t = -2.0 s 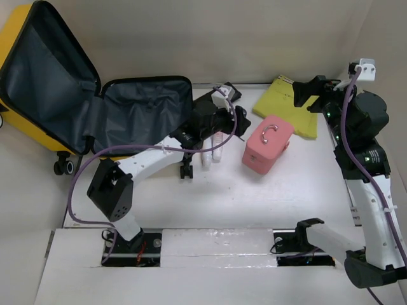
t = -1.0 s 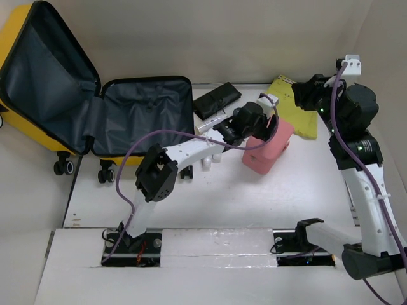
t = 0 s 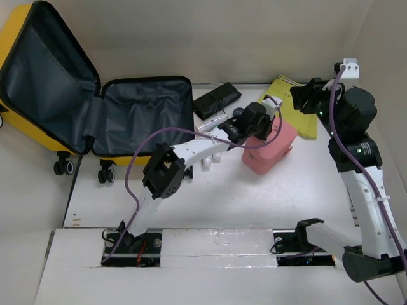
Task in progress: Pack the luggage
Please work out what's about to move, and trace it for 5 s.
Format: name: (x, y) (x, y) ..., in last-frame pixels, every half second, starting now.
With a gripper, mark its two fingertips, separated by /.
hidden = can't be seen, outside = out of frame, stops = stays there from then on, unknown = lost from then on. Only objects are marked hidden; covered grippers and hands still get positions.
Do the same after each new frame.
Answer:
pink case with metal handle: (270, 145) (249, 104) (151, 89) (140, 98) (134, 110) (130, 111) (128, 109) (126, 110) (124, 111) stops
robot's left gripper: (270, 129)/(272, 131) (238, 82)/(240, 83) (138, 59)/(141, 58) (128, 78)/(130, 77) (126, 90)/(129, 89) (116, 92)/(118, 91) (110, 90)/(113, 89) (110, 91)/(112, 90) (107, 94)/(113, 92) (169, 61)/(182, 60) (261, 118)/(278, 117)
robot's right gripper: (292, 87)/(302, 86) (298, 86)/(308, 85) (272, 105)/(280, 103) (256, 121)/(263, 119) (254, 122)/(262, 120) (254, 123)/(262, 121) (254, 123)/(261, 121) (254, 124)/(261, 122) (253, 124)/(261, 122) (260, 116)/(269, 115) (299, 84)/(310, 85)

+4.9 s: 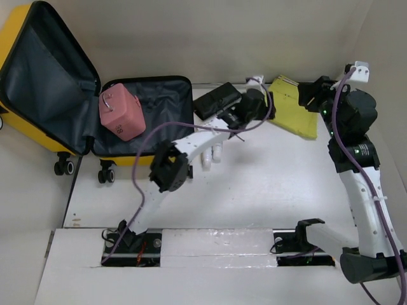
folded yellow garment: (287, 107) (287, 107) (287, 107) (287, 107) (287, 109) (287, 109) (287, 108) (286, 110) (282, 130) (276, 135) (275, 136)
robot's left gripper: (259, 109)/(274, 109) (273, 124)/(282, 117) (260, 131)/(268, 127) (262, 126)/(271, 123) (257, 134)/(267, 132) (253, 141)/(262, 139) (253, 137)/(262, 136) (252, 139)/(260, 138) (250, 149)/(251, 149) (242, 156)/(248, 156) (255, 148)/(268, 145)
robot's right gripper: (300, 83)/(311, 85) (291, 92)/(301, 92) (308, 99)/(310, 100) (305, 124)/(305, 124) (300, 139)/(300, 139) (292, 125)/(301, 127) (279, 131)/(291, 131) (286, 133)/(286, 133) (274, 153)/(274, 153) (268, 143)/(276, 143) (274, 127)/(283, 128)

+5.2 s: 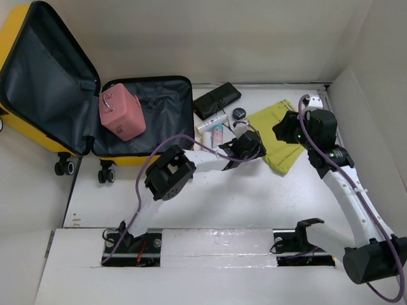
folded yellow garment: (275, 136) (276, 135) (276, 133) (280, 129) (208, 97) (178, 91) (158, 104) (150, 114) stops
pink and teal bottle: (218, 142) (218, 142) (218, 142) (218, 142) (217, 142) (212, 143) (212, 143) (213, 143) (214, 143) (208, 142) (190, 138)
robot's left gripper: (252, 153)/(265, 149) (257, 149)/(266, 145) (261, 144)/(263, 143) (267, 129)/(269, 129) (212, 67)/(213, 67) (152, 75)/(153, 75) (125, 93)/(127, 92) (117, 98)/(123, 94) (157, 80)/(174, 77) (171, 141)/(184, 138) (171, 135)/(183, 134)
robot's right gripper: (273, 127)/(283, 127) (271, 125)/(280, 125) (269, 122)/(278, 121) (270, 122)/(279, 120) (267, 118)/(276, 115) (265, 118)/(273, 115) (263, 118)/(272, 116) (261, 120)/(270, 118) (228, 141)/(235, 139) (215, 140)/(226, 139) (211, 142)/(219, 141)

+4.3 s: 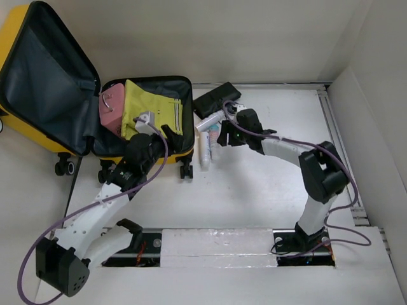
pink and teal bottle: (215, 143) (197, 139) (179, 136) (160, 132) (165, 143) (167, 146) stops
white spray bottle: (205, 151) (205, 151) (205, 151) (205, 151) (206, 151) (211, 150) (187, 129) (174, 132) (179, 128) (184, 130) (184, 130)
white bottle with clear cap: (209, 121) (209, 121) (209, 121) (209, 121) (209, 121) (209, 122) (209, 123) (209, 123) (209, 123) (210, 123) (223, 131)
robot's left gripper: (170, 139)/(183, 136) (172, 136)/(184, 134) (171, 132)/(183, 131) (165, 128)/(177, 127) (169, 130)/(180, 129) (170, 132)/(182, 130) (170, 131)/(181, 130) (168, 131)/(179, 129) (171, 133)/(182, 131) stops
robot's right gripper: (218, 141)/(229, 140) (210, 142)/(220, 141) (217, 137)/(225, 137) (174, 117)/(184, 115) (206, 140)/(218, 139) (205, 147)/(213, 146) (189, 114)/(197, 113) (201, 113)/(212, 115) (213, 113)/(226, 116) (208, 116)/(222, 119) (218, 131)/(230, 132)

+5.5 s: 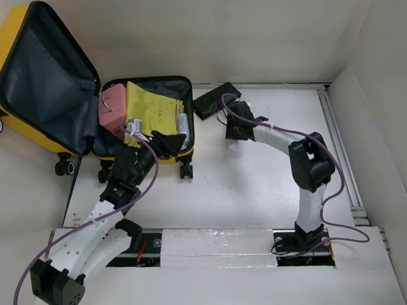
white bottle with clear cap: (233, 133) (171, 132) (160, 136) (162, 137) hidden hidden hidden (150, 139) stops
small round jar with dark lid: (233, 109) hidden (233, 109) (233, 109) (235, 108) (236, 108) (233, 115) (166, 123) (153, 127) stops
black pouch with strings: (217, 100) (217, 100) (217, 100) (217, 100) (217, 100) (217, 100) (217, 100) (217, 100) (217, 100) (216, 100) (219, 110)
robot's left gripper: (174, 135)/(184, 134) (169, 132)/(179, 131) (168, 132)/(179, 131) (171, 132)/(182, 131) (173, 131)/(184, 129) (175, 131)/(185, 130) (175, 131)/(185, 130) (166, 132)/(176, 131) (167, 132)/(177, 132) (170, 134)/(180, 134) (171, 134)/(181, 133)
robot's right gripper: (229, 135)/(237, 136) (168, 108)/(179, 106) (220, 97)/(228, 99) (230, 111)/(246, 113) (230, 110)/(245, 110) (231, 108)/(244, 109) (228, 106)/(240, 106) (169, 99)/(181, 97) (215, 96)/(226, 100) (214, 105)/(220, 108) (226, 118)/(226, 118)

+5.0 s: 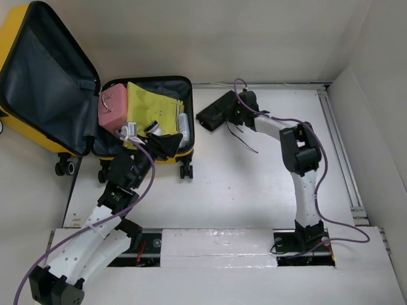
black pouch with strings: (219, 111) (200, 81) (182, 85) (166, 101) (158, 109) (158, 109) (158, 109) (158, 109) (158, 109) (160, 108) hidden
yellow suitcase: (94, 92) (94, 92) (94, 92) (94, 92) (94, 92) (94, 92) (94, 92) (94, 92) (102, 93) (125, 95) (137, 104)
robot's left gripper: (171, 134)/(181, 133) (170, 128)/(180, 126) (141, 120)/(150, 116) (144, 123)/(155, 117) (137, 130)/(149, 122) (117, 127)/(131, 114) (63, 125)/(77, 107) (34, 130)/(47, 111) (38, 127)/(46, 119) (109, 107)/(112, 106) (194, 128)/(215, 130)
robot's right gripper: (226, 118)/(226, 118) (221, 85)/(221, 85) (169, 103)/(176, 102) (194, 109)/(199, 108) (189, 136)/(189, 136) (185, 139)/(193, 136) (204, 162)/(211, 156) (206, 166)/(213, 160) (206, 167)/(213, 160) (204, 171)/(212, 165) (219, 153)/(225, 150)

